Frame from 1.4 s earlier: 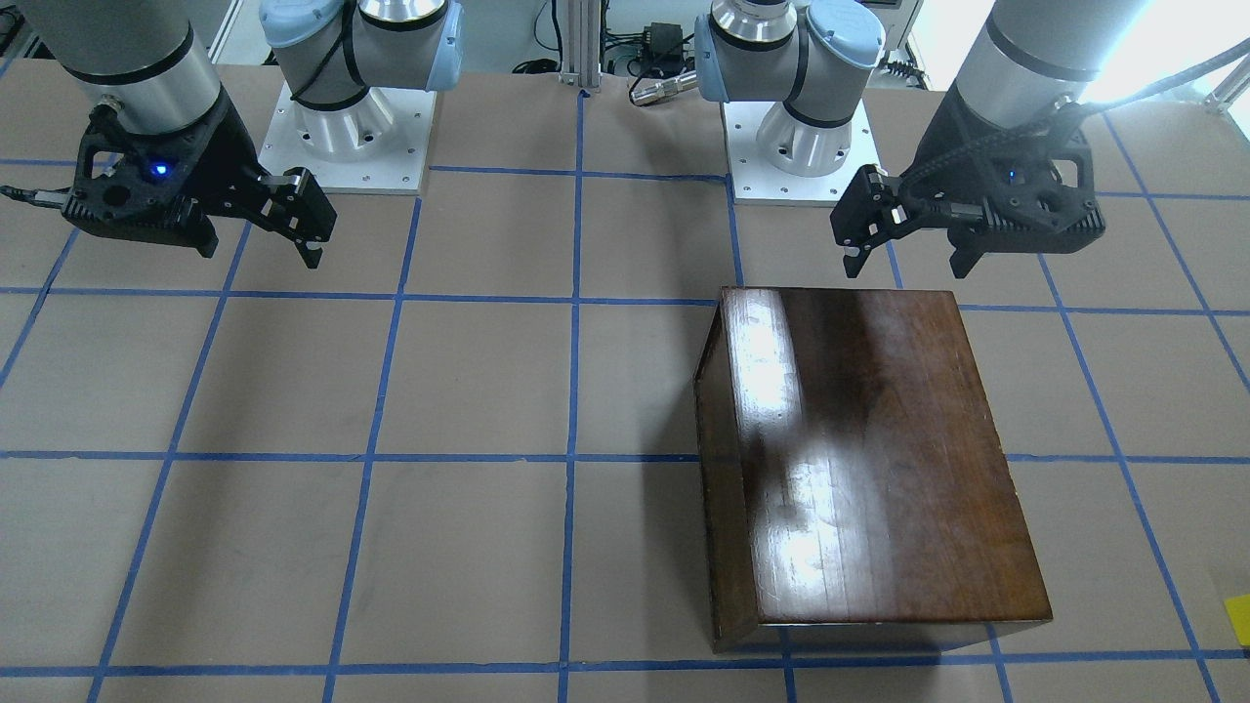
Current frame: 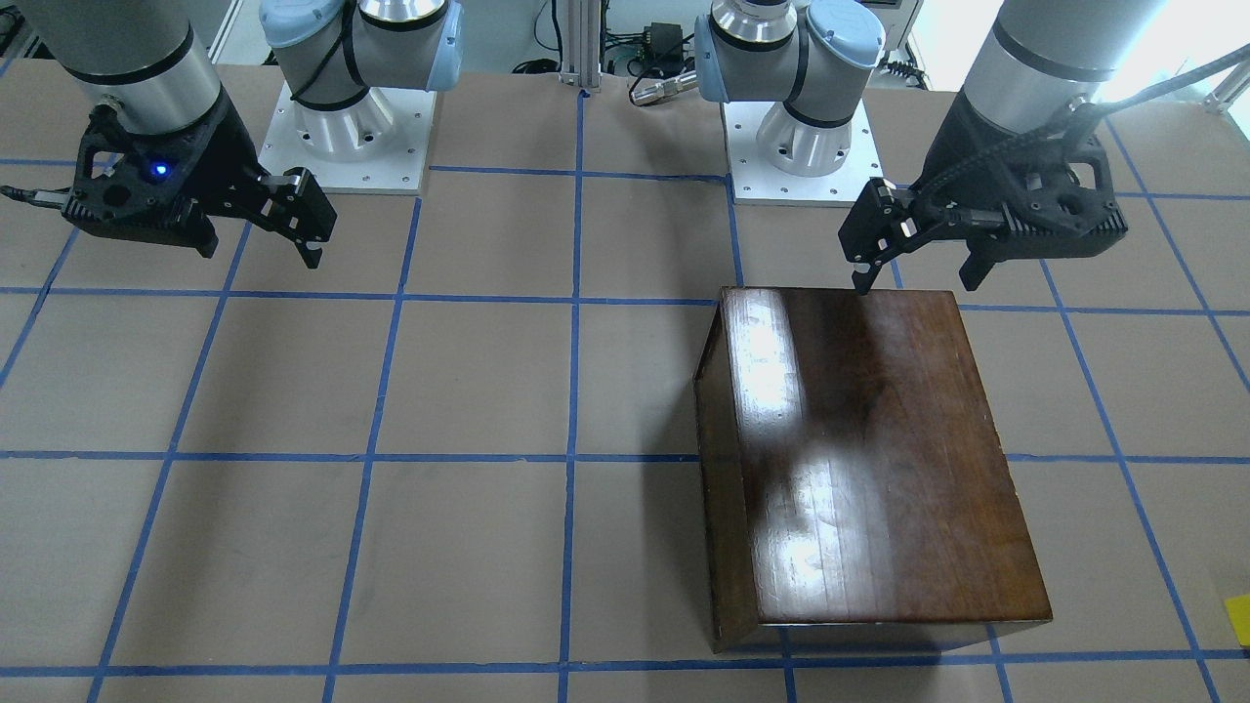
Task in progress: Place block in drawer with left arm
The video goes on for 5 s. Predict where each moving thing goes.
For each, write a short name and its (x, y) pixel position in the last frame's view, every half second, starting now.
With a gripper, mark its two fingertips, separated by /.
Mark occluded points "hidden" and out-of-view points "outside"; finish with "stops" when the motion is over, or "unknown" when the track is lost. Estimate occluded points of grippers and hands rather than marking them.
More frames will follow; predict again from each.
robot's left gripper: (958, 285)/(860, 289) (953, 283)/(856, 289) (962, 297)/(866, 303) (1058, 347)/(964, 350) (1172, 412)/(1083, 410) (1227, 477)/(1148, 471) (1223, 505)/(1160, 496) (1186, 519)/(1132, 509) (1121, 511)/(1072, 496) (1064, 495)/(1017, 478) (1040, 488)/(995, 472)

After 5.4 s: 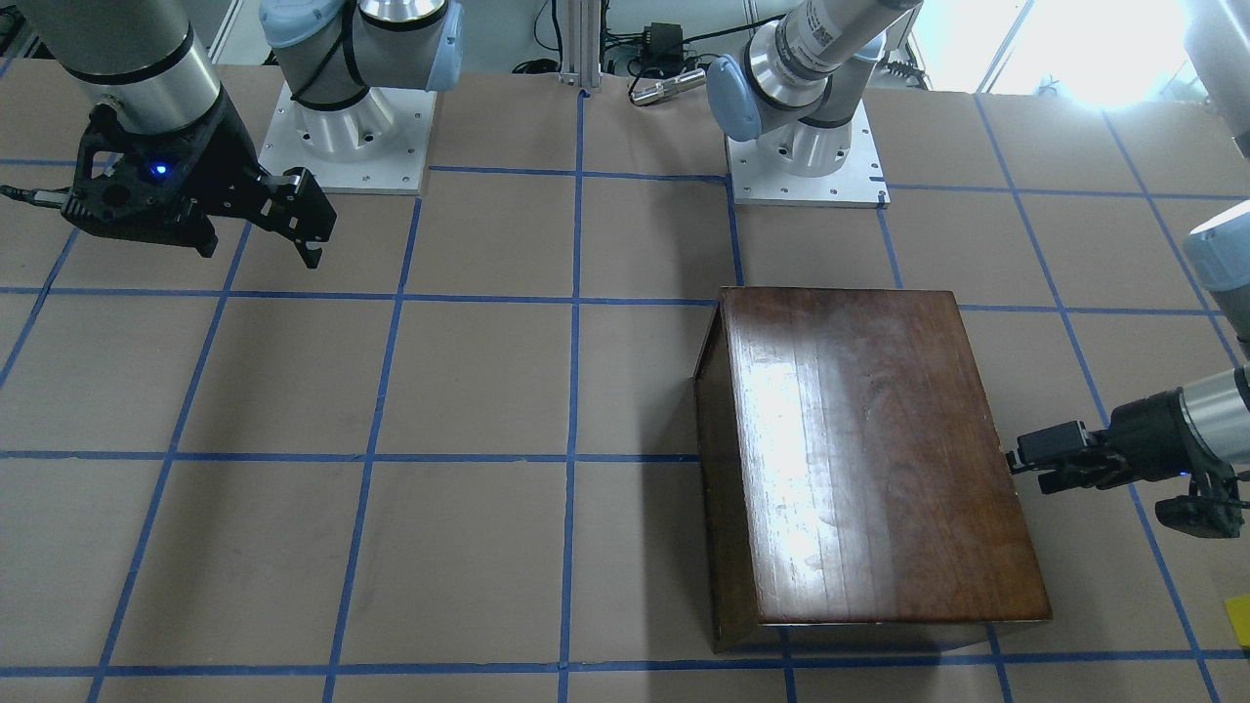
wooden drawer: hidden hidden hidden (900, 463) (909, 463) (919, 463) (929, 463) (940, 463) (951, 463) (963, 463) (973, 463)
robot's left gripper: (1036, 486)/(990, 471) (1024, 482)/(983, 469) (1019, 481)/(978, 469) (1019, 479)/(980, 468) (1033, 476)/(992, 465) (1046, 471)/(1003, 460) (1058, 466)/(1015, 456) (1068, 463)/(1023, 454) (1083, 458)/(1038, 450) (1094, 458)/(1047, 450) (1106, 453)/(1059, 446)

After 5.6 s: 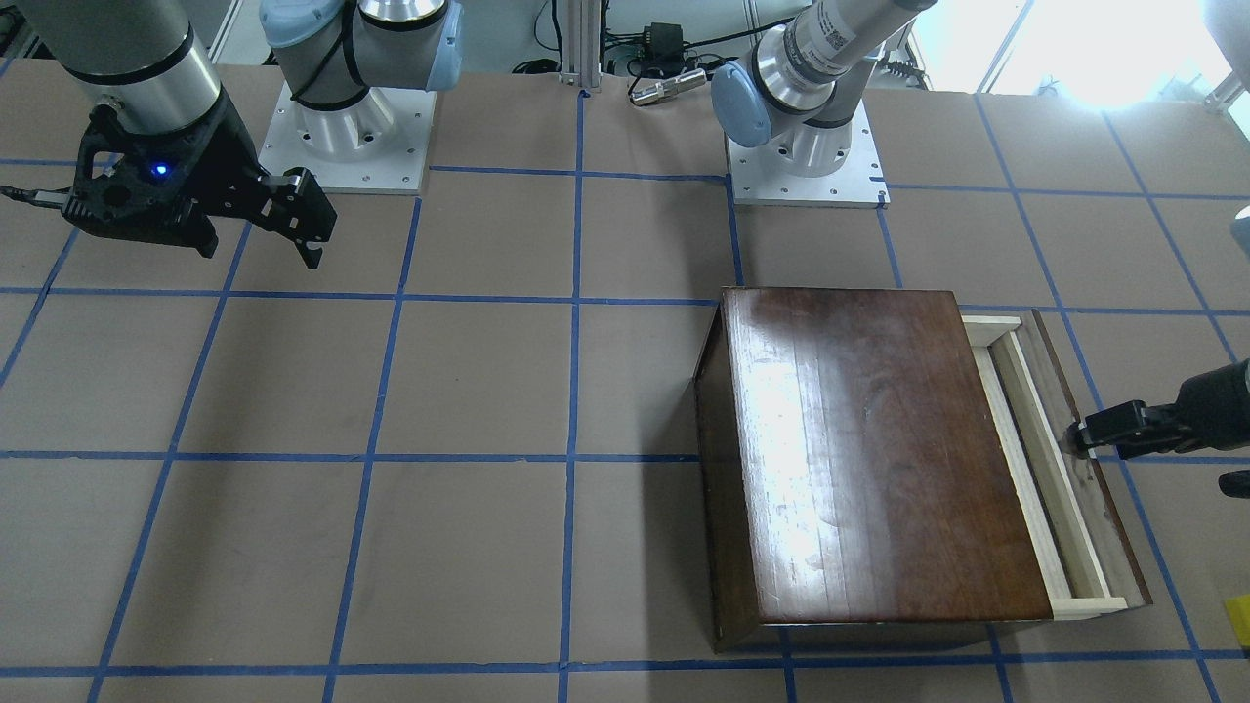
robot's left gripper: (1115, 452)/(1068, 445) (1129, 447)/(1082, 441) (1134, 444)/(1087, 439) (1150, 431)/(1098, 426) (1179, 397)/(1120, 392) outside/(1213, 446) outside outside outside outside outside

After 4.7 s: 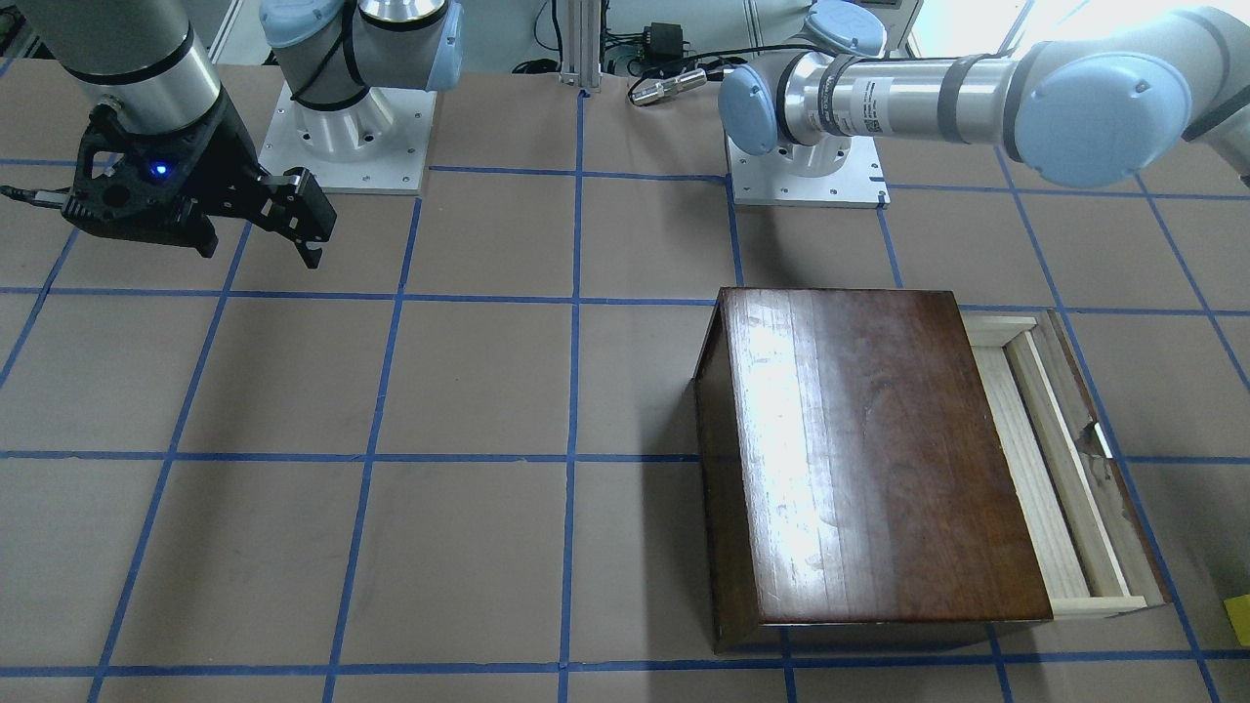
yellow block: (1244, 619) (1244, 619) (1244, 619) (1244, 619) (1244, 606) (1245, 562) (1246, 517) (1204, 470) (1159, 435) (1109, 433) (1058, 431)
robot's left gripper: outside outside outside outside/(1246, 625) outside outside outside/(1246, 524) (1248, 464)/(1207, 463) (1160, 433)/(1118, 434) (1085, 424)/(1044, 424) (1047, 434)/(1007, 433)

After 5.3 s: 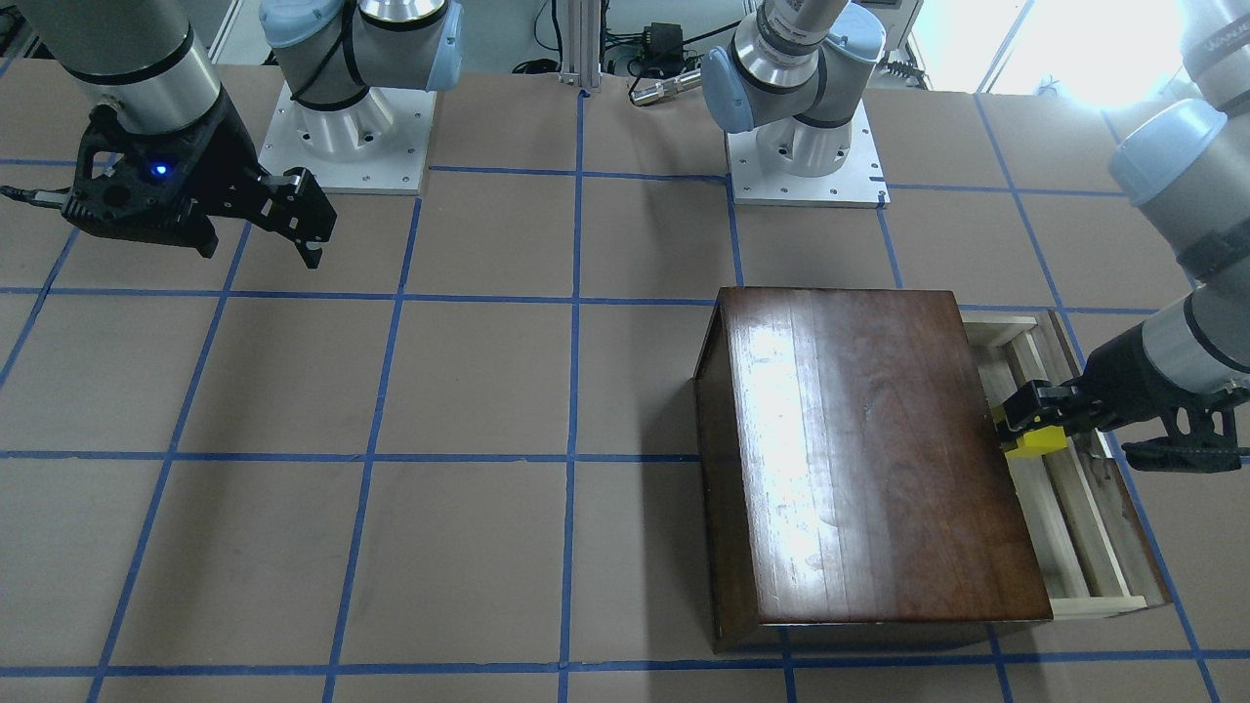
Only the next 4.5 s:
robot's left gripper: (1040, 437)/(1000, 435) (1049, 437)/(999, 436) (1081, 426)/(1010, 425) (1123, 353)/(1045, 352) (1125, 265)/(1037, 262) (1054, 261)/(962, 264) (992, 291)/(896, 291) (964, 318)/(869, 313) stops

